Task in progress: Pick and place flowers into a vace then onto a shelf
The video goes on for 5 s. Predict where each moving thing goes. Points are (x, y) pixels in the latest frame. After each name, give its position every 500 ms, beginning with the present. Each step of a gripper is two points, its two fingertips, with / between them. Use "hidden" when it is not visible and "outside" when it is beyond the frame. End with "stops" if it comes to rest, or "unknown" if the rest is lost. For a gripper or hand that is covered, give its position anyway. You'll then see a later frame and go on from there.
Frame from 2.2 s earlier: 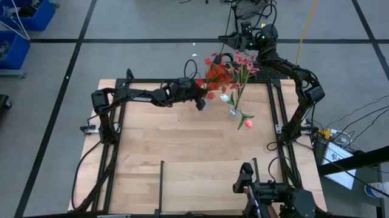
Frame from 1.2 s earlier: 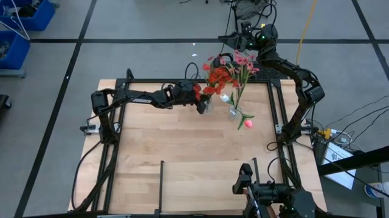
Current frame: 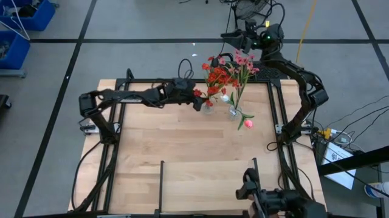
robot's left gripper: (202, 93)/(208, 99) (191, 87)/(197, 93) (193, 93)/(198, 100) (192, 91)/(197, 98) (191, 91)/(196, 97) (186, 92)/(188, 100) (182, 88)/(185, 95) (181, 89)/(183, 97) (178, 89)/(179, 95) (175, 86)/(175, 89) (169, 82)/(169, 82)
robot's right gripper: (224, 38)/(222, 35) (223, 48)/(223, 43) (225, 62)/(226, 57) (220, 102)/(220, 96) (210, 121)/(212, 117) (201, 123)/(206, 119) (202, 114)/(207, 111) (204, 113)/(209, 110) (206, 110)/(212, 107) (208, 107)/(213, 105) (205, 103)/(210, 100)

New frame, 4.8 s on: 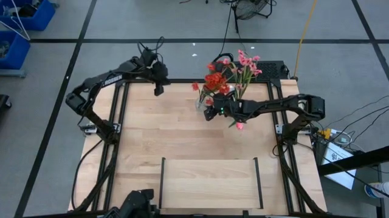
robot's right gripper: (206, 106)/(212, 103) (205, 102)/(209, 99) (205, 104)/(208, 101) (203, 109)/(206, 103) stops

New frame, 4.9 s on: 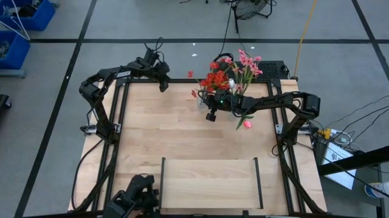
robot's left gripper: (172, 81)/(173, 81) (176, 73)/(176, 73) (172, 66)/(172, 66) (174, 69)/(174, 70) (176, 71)/(176, 71) (177, 72)/(177, 72) (179, 74)/(179, 74) (178, 77)/(178, 77) (178, 77)/(178, 77) (178, 78)/(178, 78) (178, 80)/(178, 80)
robot's right gripper: (204, 102)/(204, 102) (201, 101)/(201, 101) (200, 101)/(200, 101) (198, 103)/(199, 103) (197, 106)/(200, 107) (202, 103)/(206, 106) (208, 102)/(210, 105) (208, 94)/(210, 97) (206, 96)/(208, 99) stops

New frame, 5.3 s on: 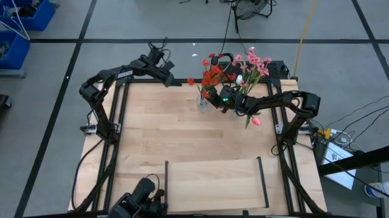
glass vase with red flowers: (211, 81) (207, 79) (202, 76) (204, 74) (207, 72) (212, 71) (217, 77) (218, 86) (219, 93) (216, 114) (198, 135)
robot's left gripper: (182, 85)/(182, 85) (183, 87)/(183, 87) (181, 85)/(182, 86) (176, 79)/(176, 79) (173, 76)/(173, 76) (174, 77)/(174, 77) (172, 70)/(172, 70) (165, 66)/(165, 66) (163, 78)/(163, 78) (165, 82)/(165, 82) (166, 86)/(166, 86)
robot's right gripper: (205, 97)/(207, 98) (202, 100)/(203, 100) (200, 97)/(200, 97) (199, 93)/(199, 93) (203, 89)/(203, 89) (206, 93)/(206, 93) (209, 101)/(209, 101) (210, 111)/(210, 111) (208, 119)/(208, 119) (208, 140)/(208, 140) (198, 161)/(198, 161)

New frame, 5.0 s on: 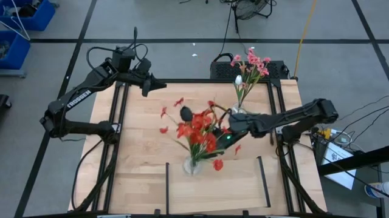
glass vase with red flowers: (198, 135) (192, 143) (187, 152) (182, 160) stops
robot's right gripper: (198, 161)/(198, 161) (193, 176)/(193, 176) (188, 180)/(188, 180) (189, 179)/(190, 179) (189, 179)/(190, 178) (188, 178)/(188, 177) (190, 178)/(190, 177) (194, 180)/(194, 179) (197, 176)/(197, 174) (208, 159)/(210, 155) (223, 129)/(224, 128)

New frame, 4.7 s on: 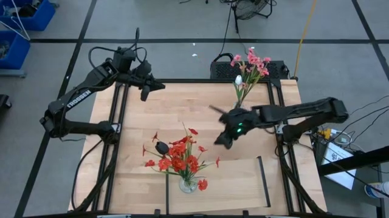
glass vase with pink flowers: (247, 86) (247, 86) (246, 85) (244, 84) (243, 84) (245, 86) (257, 107) (264, 120) stops
robot's left gripper: (165, 87)/(165, 87) (165, 80)/(165, 80) (163, 76)/(163, 76) (164, 75)/(165, 76) (167, 76)/(168, 77) (169, 78)/(169, 78) (171, 80)/(171, 80) (171, 79)/(171, 80) (174, 75)/(174, 76) (174, 80)/(174, 80) (178, 92)/(178, 92)
robot's right gripper: (214, 144)/(217, 140) (230, 124)/(229, 126) (234, 129)/(232, 131) (246, 105)/(242, 106) (257, 89)/(256, 89) (236, 116)/(235, 118) (234, 125)/(235, 126) (242, 97)/(242, 97) (234, 98)/(234, 98) (242, 103)/(247, 99) (249, 112)/(253, 108)

